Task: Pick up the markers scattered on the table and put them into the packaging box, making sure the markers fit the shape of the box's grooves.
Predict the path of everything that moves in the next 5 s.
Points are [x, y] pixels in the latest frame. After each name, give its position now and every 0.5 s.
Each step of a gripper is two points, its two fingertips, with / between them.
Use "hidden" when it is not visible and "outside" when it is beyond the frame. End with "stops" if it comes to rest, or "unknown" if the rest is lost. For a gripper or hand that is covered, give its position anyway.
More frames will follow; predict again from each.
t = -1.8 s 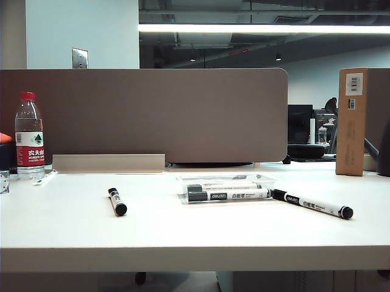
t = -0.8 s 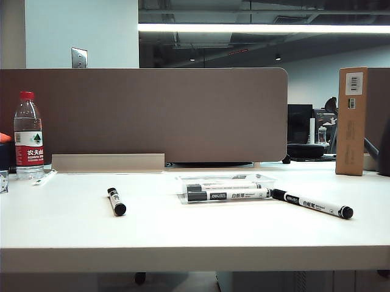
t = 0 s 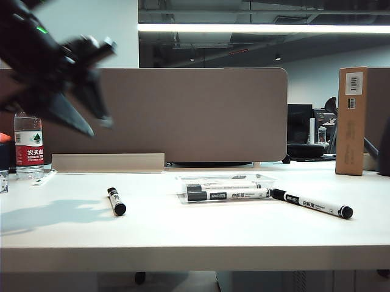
white marker with black cap: [117, 201] [117, 201] [117, 201] [117, 201] [109, 204] [105, 205] [133, 190] [176, 134] [207, 114] [222, 119] [231, 120]
white marker with black cap: [312, 204] [312, 204] [312, 204] [318, 202] [328, 201] [326, 201] [320, 165] [319, 151] [345, 143] [359, 135] [357, 131]
robot's left gripper: [92, 137]/[111, 128] [91, 171]/[134, 154] [94, 182]/[128, 172] [94, 205]/[128, 195] [107, 206]/[118, 203] [100, 209]/[106, 208] [126, 208]/[132, 205] [165, 134]/[169, 129] [205, 123]/[206, 118] [210, 129]/[208, 123] [234, 126]/[233, 120]
robot's right gripper: outside [308, 151]/[349, 164] [298, 200]/[334, 201] [311, 204]/[337, 203] [314, 209]/[337, 207] [326, 211]/[330, 210] [320, 156]/[324, 155] [319, 154]/[323, 154] [334, 154]/[339, 154] [359, 133]/[364, 133] [356, 133]/[361, 133]

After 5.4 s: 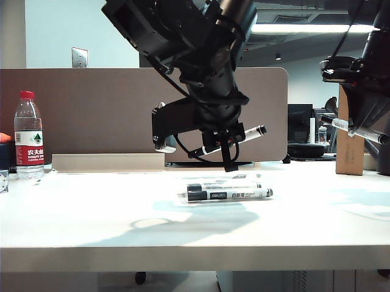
white marker with black cap: [227, 142] [226, 175] [228, 190] stops
white marker with black cap: [355, 130] [355, 130] [326, 122] [286, 131] [253, 153] [233, 168] [231, 175] [229, 184] [227, 188] stops
robot's left gripper: [229, 144]/[228, 138] [230, 162]/[223, 132] [230, 90]/[218, 64] outside outside outside outside outside outside outside [58, 24]/[58, 19]
robot's right gripper: [355, 132]/[360, 132] [355, 132]/[360, 132] [338, 128]/[343, 128] [235, 120]/[238, 120] [235, 169]/[235, 167] [236, 173]/[236, 171] [235, 176]/[236, 170] [233, 170]/[236, 165] [231, 85]/[232, 85] [290, 52]/[293, 52] [302, 1]/[304, 3]

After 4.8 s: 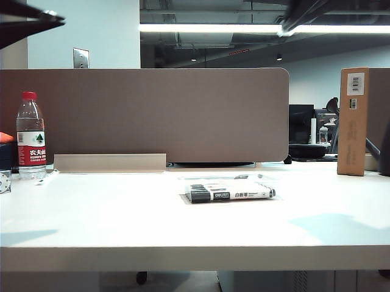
robot's left gripper: [67, 28]/[66, 23] [23, 60]/[24, 55] outside outside outside outside outside stops
robot's right gripper: [290, 28]/[292, 29] outside [284, 34]/[287, 36] [289, 63]/[292, 64] [289, 63]/[292, 64] [289, 62]/[292, 64] [289, 63]/[292, 64] [289, 63]/[292, 64] [289, 63]/[292, 64] [294, 53]/[298, 55] outside

